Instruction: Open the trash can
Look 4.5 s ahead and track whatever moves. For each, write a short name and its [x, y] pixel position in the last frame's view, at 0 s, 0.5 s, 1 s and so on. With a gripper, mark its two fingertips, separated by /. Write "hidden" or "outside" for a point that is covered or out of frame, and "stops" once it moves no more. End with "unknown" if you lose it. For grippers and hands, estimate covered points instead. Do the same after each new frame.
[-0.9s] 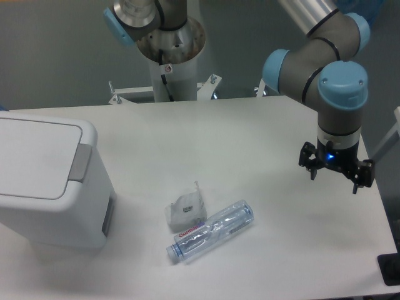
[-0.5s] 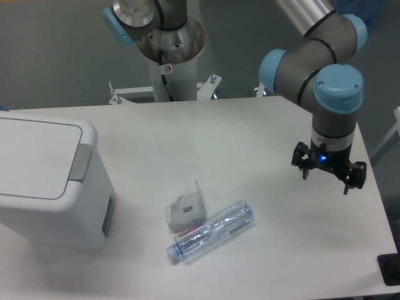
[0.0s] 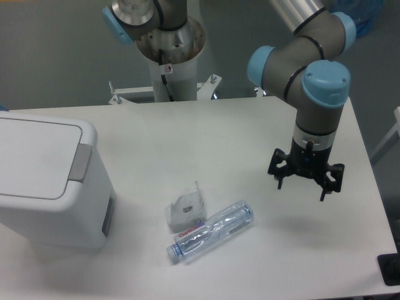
gripper: [322, 195]/[283, 183] [283, 216]/[240, 208] [207, 214]/[160, 200] [157, 195]/[107, 183] [140, 174]/[95, 161] [138, 177]/[92, 164] [131, 178]/[85, 164] [130, 180]/[84, 166] [131, 182]/[85, 169] [161, 182]/[111, 171]

